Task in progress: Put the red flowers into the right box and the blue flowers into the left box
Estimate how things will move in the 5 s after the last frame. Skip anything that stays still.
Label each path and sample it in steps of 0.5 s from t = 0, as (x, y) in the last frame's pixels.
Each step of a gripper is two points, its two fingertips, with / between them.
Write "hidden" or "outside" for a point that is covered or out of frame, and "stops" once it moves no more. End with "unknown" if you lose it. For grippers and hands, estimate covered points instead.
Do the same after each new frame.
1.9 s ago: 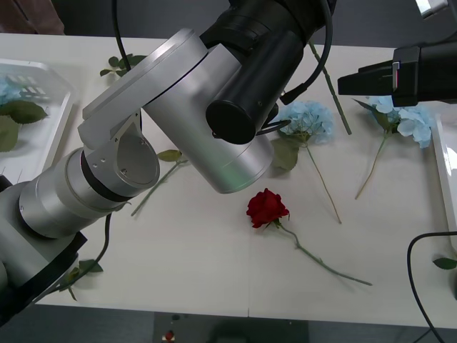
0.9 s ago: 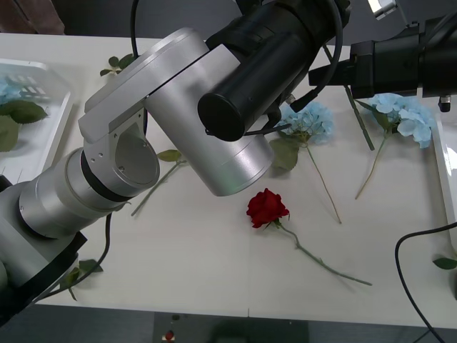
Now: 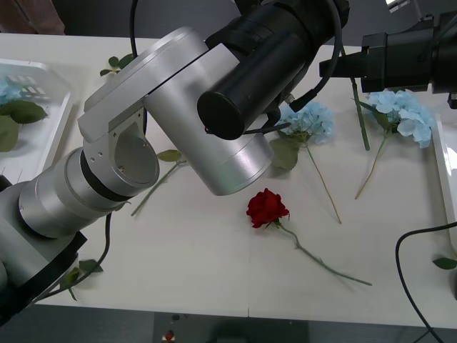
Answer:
red rose: (341, 57) (391, 47) (441, 36) hidden hidden hidden hidden hidden hidden hidden hidden
red rose with leaves: (185, 155) (185, 155) (185, 155) (185, 155) (185, 155) (185, 155) (185, 155) (185, 155) (187, 156) (187, 154) (201, 137)
robot's left gripper: outside/(302, 20) outside/(291, 36) outside/(213, 29) (193, 83)/(155, 82) (168, 131)/(135, 117) (176, 145)/(145, 128) (187, 143)/(157, 125) (200, 152)/(172, 133) (204, 161)/(184, 147) (193, 154)/(193, 154) (202, 139)/(201, 139)
robot's right gripper: (321, 67)/(321, 67) (365, 79)/(365, 79) (445, 115)/(446, 115) outside outside outside outside outside outside (404, 145)/(442, 166) (369, 150)/(404, 166)

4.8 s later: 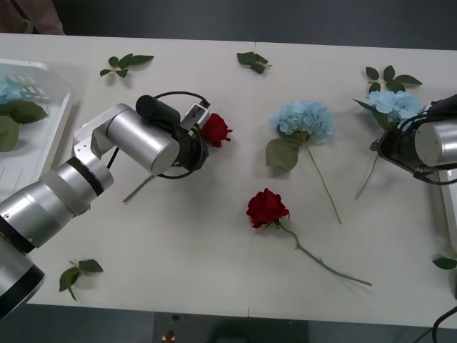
red rose with leaves: (186, 152) (225, 115) (265, 78) (298, 54) (320, 49) (343, 44) (357, 41) (365, 41) (395, 44) (421, 47) hidden
robot's left gripper: (195, 151)/(195, 151) (222, 118)/(222, 117) (270, 61)/(270, 61) (312, 6)/(312, 7) outside outside outside outside/(339, 6) outside/(328, 10) outside (212, 30)/(175, 48)
robot's right gripper: (377, 147)/(412, 165) (370, 143)/(404, 162) (387, 123)/(425, 131) (398, 103)/(418, 104) (371, 75)/(380, 79) (344, 71)/(353, 75) (342, 68)/(342, 68) (342, 68)/(342, 68) (387, 72)/(387, 72) (456, 114)/outside outside

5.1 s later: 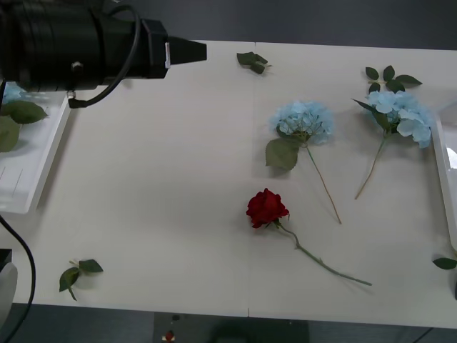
blue hydrangea: (394, 133) (394, 133) (394, 133) (394, 133) (394, 133) (394, 133) (394, 133) (394, 133) (396, 134) (404, 139) (381, 89)
robot's left gripper: (201, 50)/(167, 53) (179, 95)/(152, 77) (173, 119)/(151, 86) (197, 132)/(180, 93) (190, 155)/(176, 112) (194, 162)/(182, 120) (193, 179)/(182, 133) (196, 186)/(187, 140) (199, 191)/(190, 145) stops
robot's right gripper: outside outside outside outside (433, 164)/outside (382, 156)/(421, 176) (368, 159)/(402, 178) (368, 165)/(402, 184) (374, 168)/(390, 178) (383, 171)/(383, 171) (371, 133)/(371, 133)

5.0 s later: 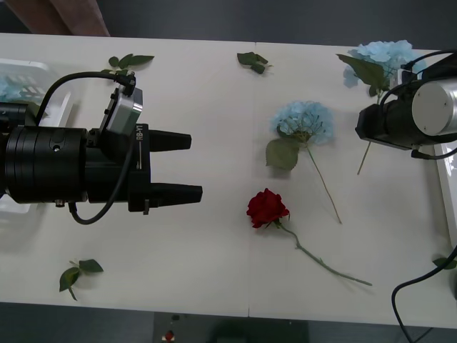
blue hydrangea: (381, 89) (330, 43) (284, 19) (251, 13) (233, 13) (232, 14) (232, 14) (232, 14) (232, 14) (232, 14) (202, 11)
robot's left gripper: (199, 191)/(190, 145) (199, 191)/(190, 145) (199, 191)/(190, 145) (199, 191)/(190, 145) (199, 191)/(190, 145) (199, 191)/(190, 145) (204, 187)/(195, 151) (213, 117)/(199, 94) (251, 123)/(237, 104) (247, 106)/(247, 105) (247, 105)/(247, 105)
robot's right gripper: (371, 133)/(371, 133) (326, 96)/(326, 96) (278, 52)/(278, 52) (224, 46)/(224, 46) (221, 49)/(221, 49) (220, 50)/(220, 50) (220, 51)/(220, 51) (220, 51)/(220, 51) (220, 51)/(220, 51) (220, 50)/(220, 50) (215, 50)/(225, 51)

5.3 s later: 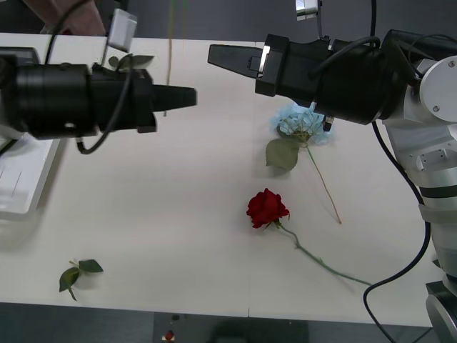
blue hydrangea: (172, 9) (51, 13) (2, 55) (4, 110) (15, 141) (17, 147) stops
blue hydrangea: (303, 147) (303, 147) (303, 147) (303, 147) (303, 147) (303, 147) (303, 147) (302, 135) (293, 108) (277, 67) (259, 44)
robot's left gripper: (196, 96)/(196, 96) (8, 96)/(8, 95) outside outside outside outside outside (62, 118)/(53, 106) (125, 154)/(119, 138) (143, 151)/(140, 135) (142, 150)/(141, 134)
robot's right gripper: (210, 49)/(229, 52) (214, 56)/(232, 60) (261, 107)/(283, 105) (315, 153)/(347, 150) (320, 174)/(356, 165) (303, 166)/(338, 158) (304, 168)/(336, 161) (318, 162)/(320, 162) (302, 139)/(302, 139) (272, 94)/(272, 94) (254, 61)/(254, 62)

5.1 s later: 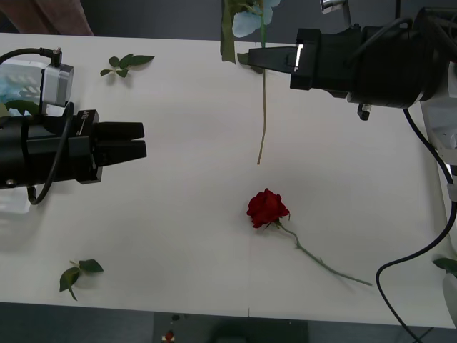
blue hydrangea: (255, 40) (242, 35) (241, 35) (241, 35) (223, 33) (136, 28) (84, 25) hidden hidden hidden (6, 153)
robot's left gripper: (143, 147)/(142, 131) (195, 117)/(188, 100) (253, 113)/(237, 98) (257, 111)/(255, 110) (259, 113)/(259, 113) (211, 110)/(211, 110) (52, 96)/(52, 96) outside outside outside outside
robot's right gripper: (249, 54)/(250, 54) (232, 41)/(232, 41) (231, 42)/(231, 42) (231, 42)/(231, 42) (229, 41)/(233, 44) (225, 38)/(236, 46) (229, 44)/(241, 50) (271, 131)/(291, 122) (286, 177)/(317, 160) (279, 220)/(310, 196) (279, 241)/(308, 214)

